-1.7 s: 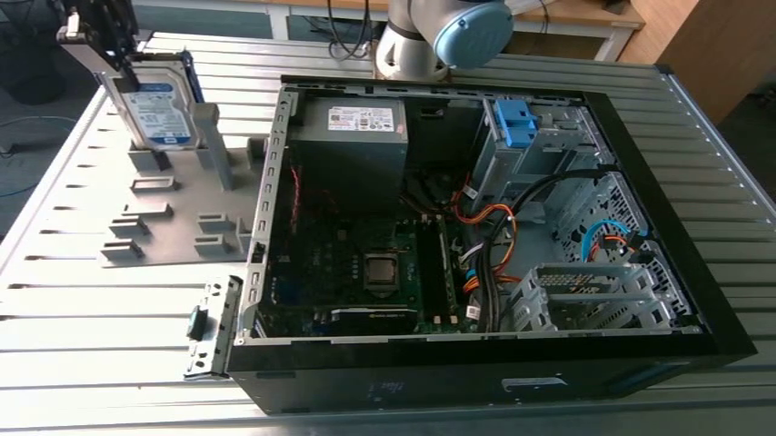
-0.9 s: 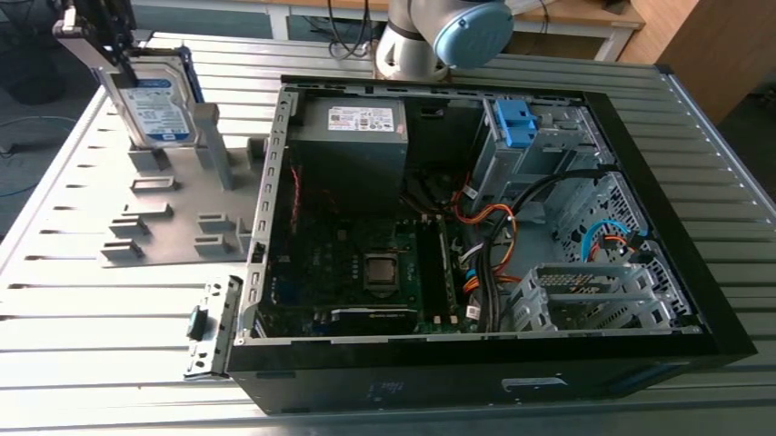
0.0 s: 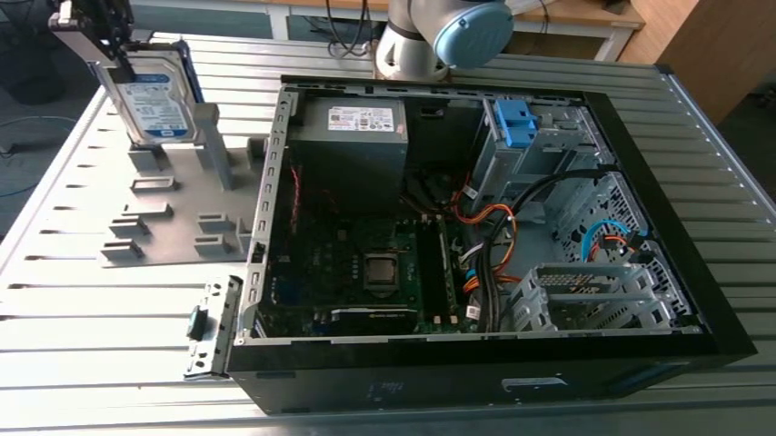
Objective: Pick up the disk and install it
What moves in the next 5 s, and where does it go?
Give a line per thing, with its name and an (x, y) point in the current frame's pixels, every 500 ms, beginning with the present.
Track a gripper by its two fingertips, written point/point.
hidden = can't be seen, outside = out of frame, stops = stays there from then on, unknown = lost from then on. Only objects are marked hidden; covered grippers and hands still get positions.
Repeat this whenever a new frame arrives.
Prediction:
hard disk in blue caddy: (152, 94) (150, 92) (149, 90) (147, 87) (146, 85) (144, 82) (143, 80) (142, 77) (141, 74) (139, 71) (138, 68)
gripper: (132, 68)/(126, 80) (131, 65)/(124, 78) (130, 62)/(123, 75) (128, 60)/(122, 72) (127, 57)/(120, 69) (125, 53)/(119, 66) (124, 50)/(117, 63) (123, 48)/(115, 60) (121, 44)/(114, 57) (119, 41)/(112, 53) (118, 37)/(110, 50)

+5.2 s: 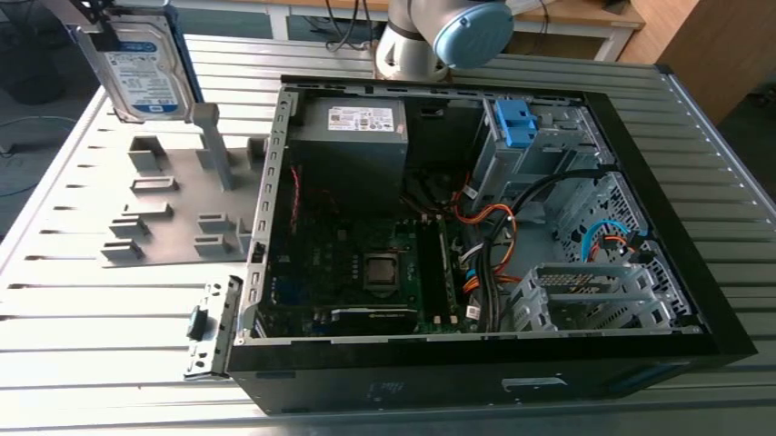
hard disk in blue caddy: (138, 68) (137, 65) (135, 62) (134, 59) (133, 57) (131, 54) (130, 52) (130, 49) (129, 47) stops
gripper: (117, 36)/(110, 49) (115, 33)/(108, 45) (114, 29)/(106, 42) (112, 26)/(105, 39) (111, 23)/(103, 36) (109, 20)/(101, 32) (107, 16)/(99, 29) (106, 13)/(98, 25) (104, 9)/(96, 21) (103, 6)/(94, 18) (101, 3)/(93, 15)

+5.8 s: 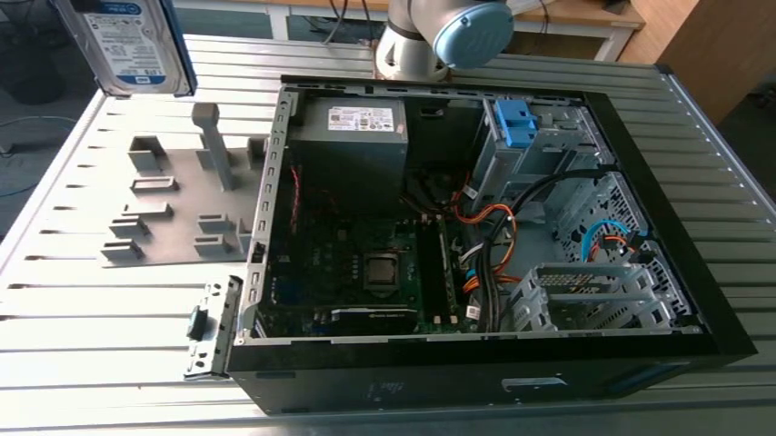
gripper: outside/(90, 10) outside/(88, 6) outside/(86, 3) outside outside outside outside outside outside outside outside

